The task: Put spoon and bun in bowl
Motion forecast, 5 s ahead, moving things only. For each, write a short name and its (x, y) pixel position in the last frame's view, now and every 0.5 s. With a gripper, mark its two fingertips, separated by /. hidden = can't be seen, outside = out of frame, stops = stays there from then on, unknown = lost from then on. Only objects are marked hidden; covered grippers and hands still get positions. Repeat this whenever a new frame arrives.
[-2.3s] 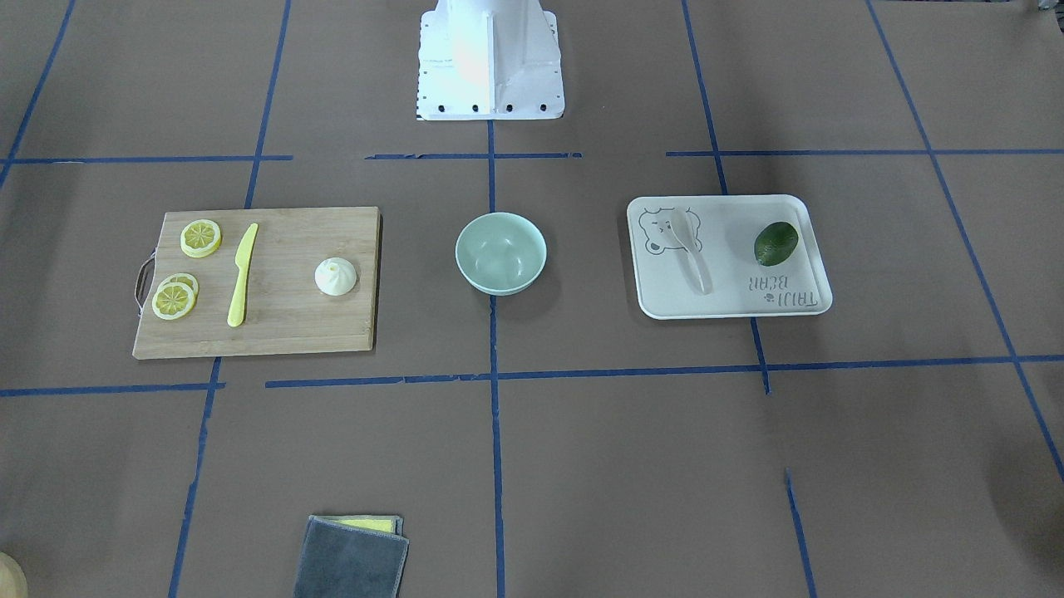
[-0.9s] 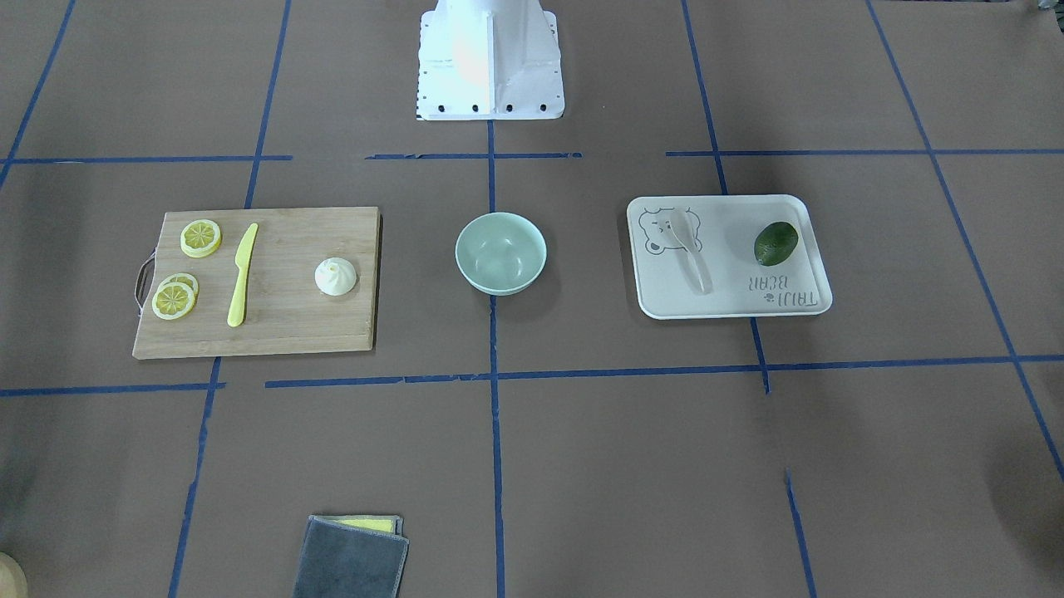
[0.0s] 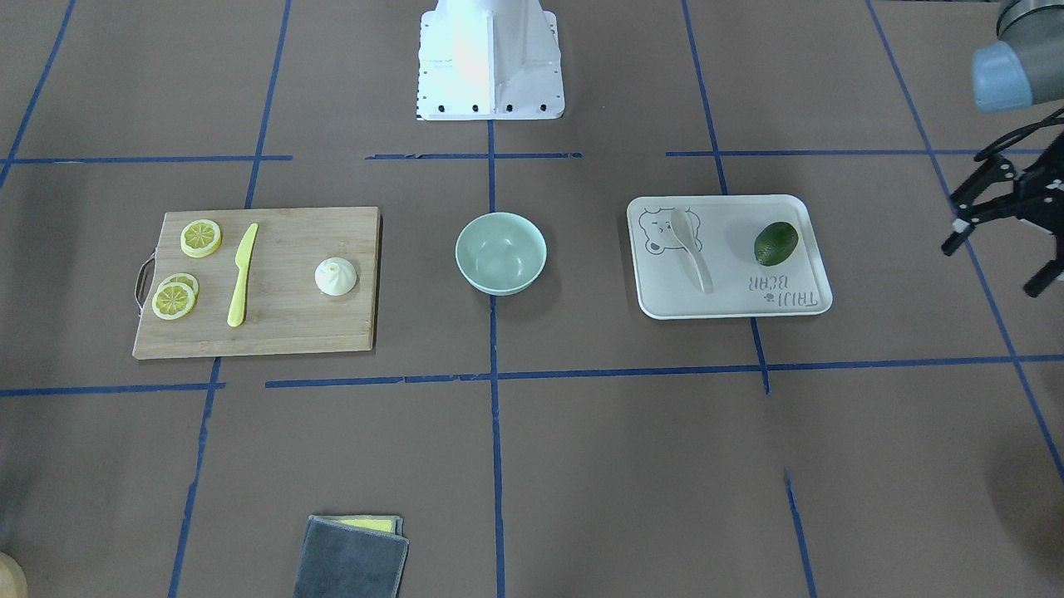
white spoon: (690, 248) (690, 248) (690, 248) (690, 248) (690, 248) (673, 248) (625, 250) (569, 260) (513, 270) stops
robot's left gripper: (1029, 293)/(950, 256) (844, 292)/(782, 275) (746, 268)/(700, 272) (713, 263)/(683, 269) (704, 264)/(682, 268) (690, 264)/(683, 265) (632, 271)/(624, 273) (566, 282)/(558, 286) (548, 265)/(533, 270) (591, 246)/(537, 251) (770, 294)/(699, 280)

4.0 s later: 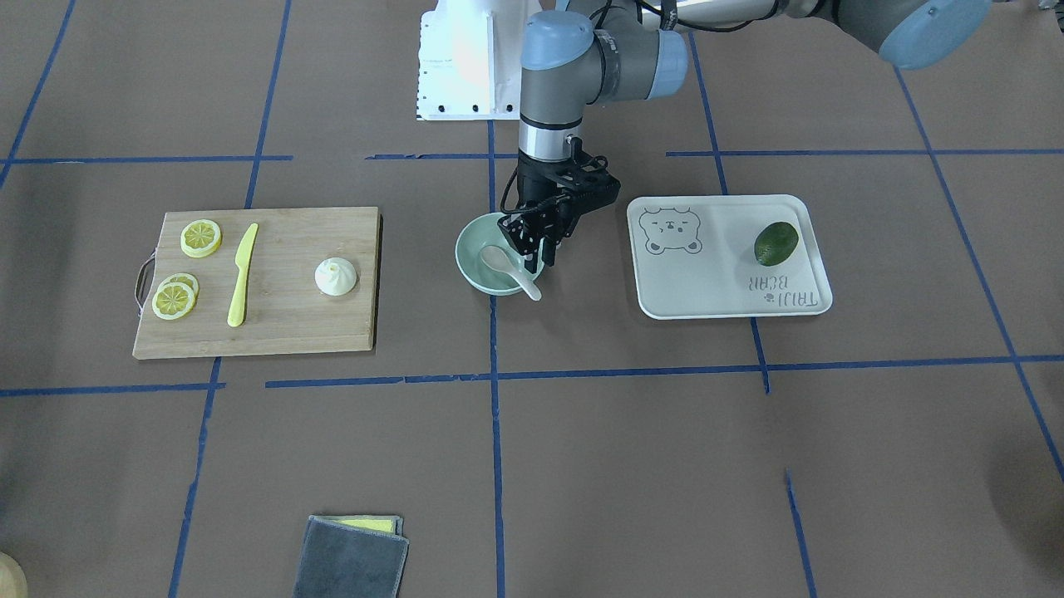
white round bun: (336, 276) (336, 276) (336, 276) (336, 276) (336, 276) (336, 276) (336, 276) (336, 276) (336, 276) (344, 277) (369, 273)
robot's left gripper: (549, 264)/(532, 270) (597, 245)/(541, 249) (793, 298)/(720, 283) outside/(1026, 282) outside outside stops
robot's right gripper: outside outside (3, 326)/outside (195, 296)/(121, 317) (306, 234)/(238, 248) (345, 241)/(287, 252) (359, 255)/(312, 264) (354, 263)/(309, 271) (353, 270)/(309, 277) (345, 275)/(327, 277) (371, 271)/(366, 272)

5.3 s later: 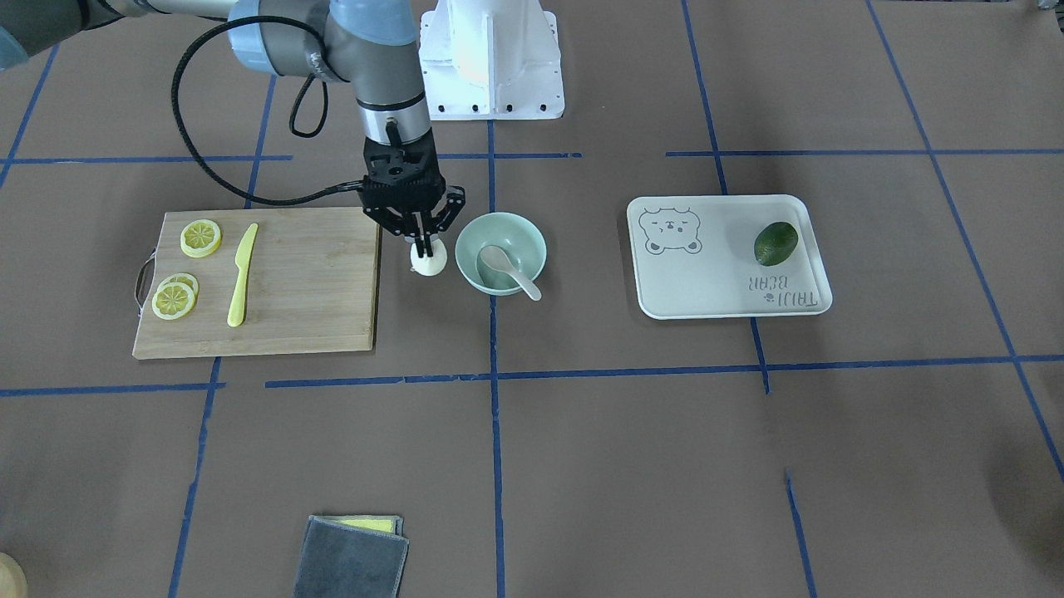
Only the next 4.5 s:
white round bun: (429, 257) (451, 257) (474, 256) (487, 256) stops
robot's right gripper: (429, 254)/(424, 255) (484, 247)/(480, 247) (500, 248)/(470, 250) (456, 278)/(390, 289) (158, 347)/(69, 379) outside outside outside outside outside

